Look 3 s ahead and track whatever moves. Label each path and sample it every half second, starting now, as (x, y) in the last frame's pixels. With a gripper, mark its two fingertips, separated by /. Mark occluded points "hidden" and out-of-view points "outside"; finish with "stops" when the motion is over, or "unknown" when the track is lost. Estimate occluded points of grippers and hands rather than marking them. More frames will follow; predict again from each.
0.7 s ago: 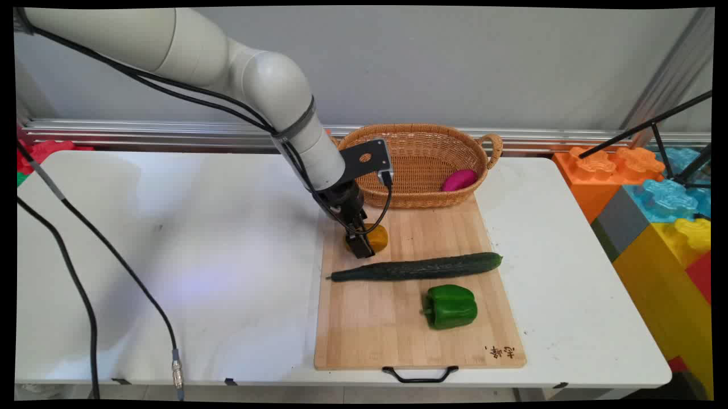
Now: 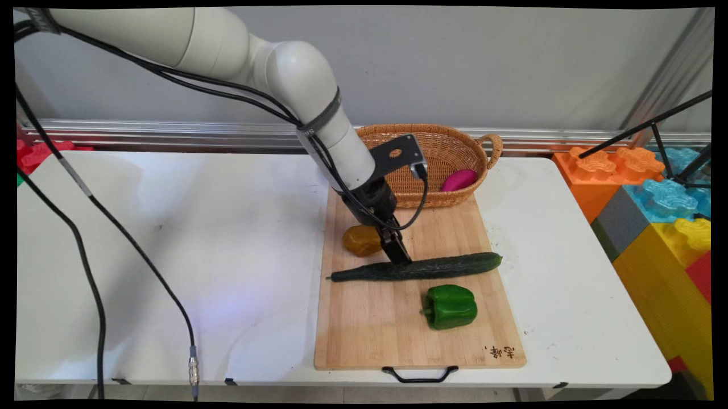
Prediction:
long green cucumber: (417, 268) (418, 268) (421, 264) (437, 239) (454, 185) (432, 143) (415, 140)
black robot gripper: (403, 264)/(395, 241) (404, 288)/(396, 263) (408, 277)/(404, 260) (426, 251)/(421, 235) (443, 197)/(437, 182) (422, 154)/(417, 140) (408, 151)/(404, 137)

